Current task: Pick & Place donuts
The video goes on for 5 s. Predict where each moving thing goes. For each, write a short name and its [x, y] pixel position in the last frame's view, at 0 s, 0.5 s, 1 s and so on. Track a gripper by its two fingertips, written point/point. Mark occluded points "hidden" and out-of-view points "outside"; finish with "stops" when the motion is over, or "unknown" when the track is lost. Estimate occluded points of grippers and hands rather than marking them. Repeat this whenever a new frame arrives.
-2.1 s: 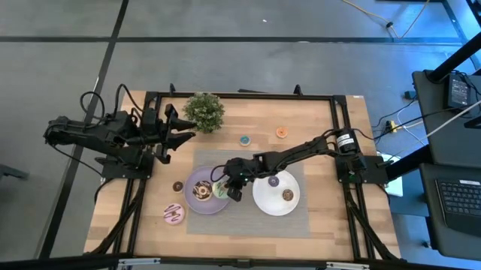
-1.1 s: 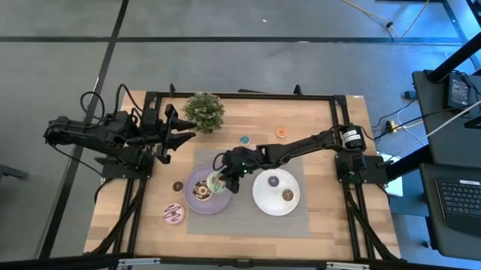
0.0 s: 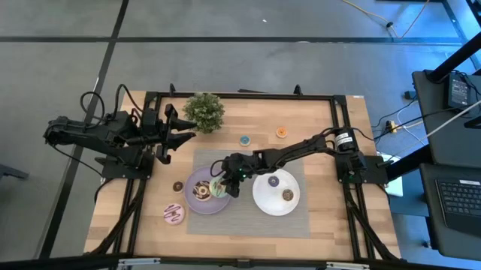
robot's right gripper: [221, 184]/[222, 179] [221, 184]/[222, 179] [220, 185]/[223, 176] [252, 150]/[257, 141] [274, 139]/[281, 132] [274, 140]/[280, 134] [276, 139]/[280, 134] [278, 135]/[282, 130] [280, 137]/[284, 132] [282, 136]/[283, 134] [278, 142]/[279, 141]

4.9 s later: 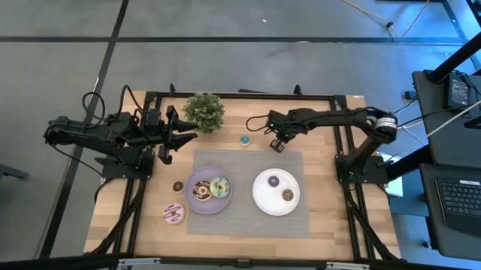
robot's left gripper: [198, 127]/[197, 134] [201, 126]/[201, 133] [208, 130]/[209, 137] [208, 130]/[208, 137] [208, 130]/[208, 137] [208, 130]/[208, 137] [208, 130]/[208, 137] [209, 137]/[207, 144] [209, 140]/[207, 147] [209, 137]/[208, 144] [209, 135]/[208, 142]
robot's right gripper: [282, 137]/[282, 136] [270, 172]/[271, 171] [263, 191]/[263, 190] [264, 192]/[264, 190] [262, 195]/[263, 189] [264, 193]/[265, 188] [265, 190]/[266, 184] [255, 164]/[257, 159] [247, 147]/[251, 143] [245, 140]/[249, 135] [246, 136]/[252, 131]

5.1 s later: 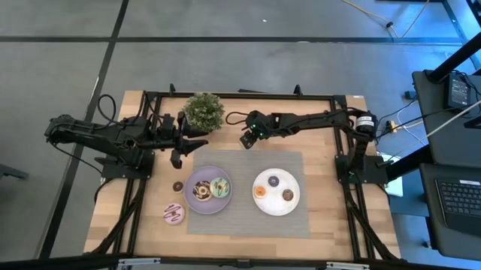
robot's left gripper: [209, 134]/[208, 141] [209, 134]/[208, 141] [209, 133]/[208, 140] [209, 133]/[208, 140] [208, 133]/[208, 140] [209, 133]/[208, 140] [210, 133]/[211, 140] [210, 133]/[211, 139] [210, 133]/[211, 139] [211, 134]/[212, 140] [232, 162]/[232, 169]
robot's right gripper: [246, 136]/[252, 131] [245, 141]/[250, 136] [246, 142]/[251, 138] [248, 141]/[250, 139] [254, 143]/[256, 141] [264, 174]/[265, 172] [271, 199]/[272, 197] [272, 201]/[273, 199] [272, 204]/[274, 197] stops

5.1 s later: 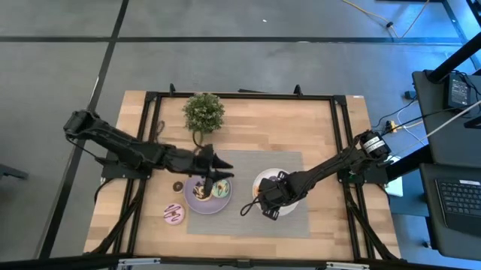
robot's left gripper: [233, 168]/[234, 175] [244, 189]/[245, 195] [257, 195]/[259, 201] [257, 192]/[259, 198] [257, 190]/[260, 196] [255, 185]/[257, 191] [209, 174]/[212, 180] [200, 182]/[203, 187] [175, 180]/[181, 183] [170, 184]/[176, 186] [170, 186]/[176, 188]
robot's right gripper: [270, 201]/[272, 194] [264, 201]/[267, 195] [265, 200]/[268, 194] [264, 199]/[267, 192] [264, 196]/[268, 190] [265, 186]/[269, 180] [278, 175]/[281, 168] [277, 171]/[279, 164] [281, 162]/[284, 156] [279, 158]/[281, 153] [279, 158]/[281, 153]

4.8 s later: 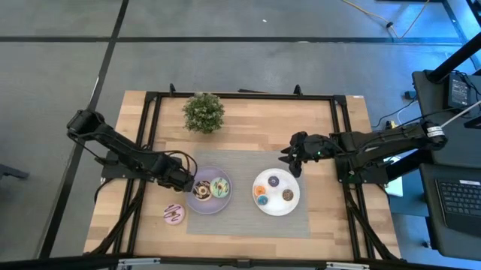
small chocolate donut: hidden hidden hidden hidden [226, 150] [244, 140] [252, 133] stops
robot's left gripper: [173, 185]/[179, 187] [173, 187]/[177, 189] [175, 188]/[175, 188] [176, 179]/[177, 179] [215, 156]/[216, 156] [244, 137]/[244, 138] [250, 131]/[250, 131] [250, 129]/[250, 129] [252, 131]/[252, 132] [251, 130]/[251, 131] [249, 128]/[252, 131]
robot's right gripper: [279, 158]/[281, 153] [279, 158]/[281, 153] [279, 158]/[281, 153] [276, 157]/[278, 152] [269, 156]/[270, 150] [266, 152]/[266, 139] [256, 147]/[260, 135] [255, 137]/[259, 128] [254, 137]/[257, 132] [256, 134]/[257, 133] [256, 133]/[256, 133]

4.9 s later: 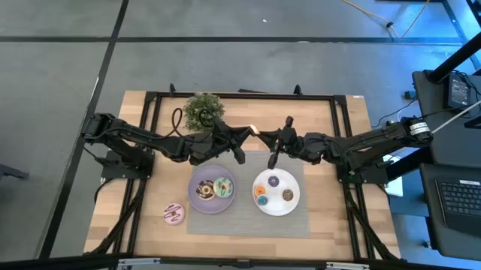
small blue donut: [262, 200] [262, 200] [262, 200] [262, 200] [262, 200] [263, 200] [266, 201] [268, 200] [269, 199] stops
small chocolate donut: [254, 130] [256, 134] [257, 137] [283, 202] [282, 200] [279, 206] [277, 208] [278, 208] [279, 206] stops
robot's left gripper: [249, 128]/[251, 130] [247, 127]/[252, 133] [236, 131]/[240, 138] [233, 131]/[238, 138] stops
robot's right gripper: [256, 133]/[256, 133] [257, 132]/[257, 132] [260, 138]/[260, 138] [285, 199]/[285, 199] [285, 200]/[285, 199] [281, 206]/[281, 206] [280, 207]/[280, 207] [281, 208]/[281, 206] [280, 208]/[281, 205] [280, 207]/[281, 203] [284, 196]/[286, 191]

